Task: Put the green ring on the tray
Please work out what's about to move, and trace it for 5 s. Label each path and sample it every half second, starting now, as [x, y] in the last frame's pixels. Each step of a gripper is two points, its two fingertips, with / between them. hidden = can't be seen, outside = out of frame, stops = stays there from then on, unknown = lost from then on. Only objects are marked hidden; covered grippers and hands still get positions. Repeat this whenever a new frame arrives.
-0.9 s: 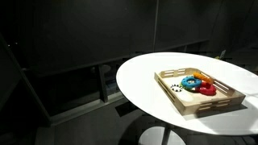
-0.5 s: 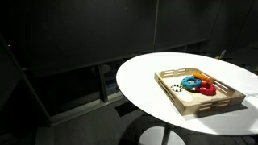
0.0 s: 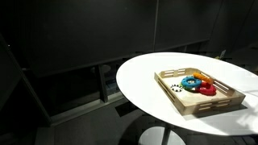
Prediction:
gripper: outside outside/[252, 46] outside/[249, 56] outside outside outside outside outside outside/[256, 85] outside/[254, 86] outside/[254, 90]

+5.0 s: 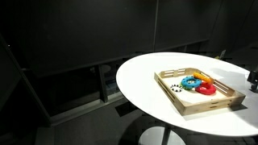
dark green ring: [256, 91] [256, 91] [256, 91] [256, 87] [248, 79] [243, 74] [241, 73] [228, 71] [212, 72] [203, 75] [203, 75]
gripper: outside/[254, 90] outside/[253, 90] outside/[256, 89] [254, 87]/[251, 87] [240, 80]/[237, 80] [234, 74]/[232, 74] [235, 74]/[232, 74] [225, 73]/[222, 73] [205, 67]/[201, 66] [206, 61]/[195, 60] [218, 50]/[205, 49]

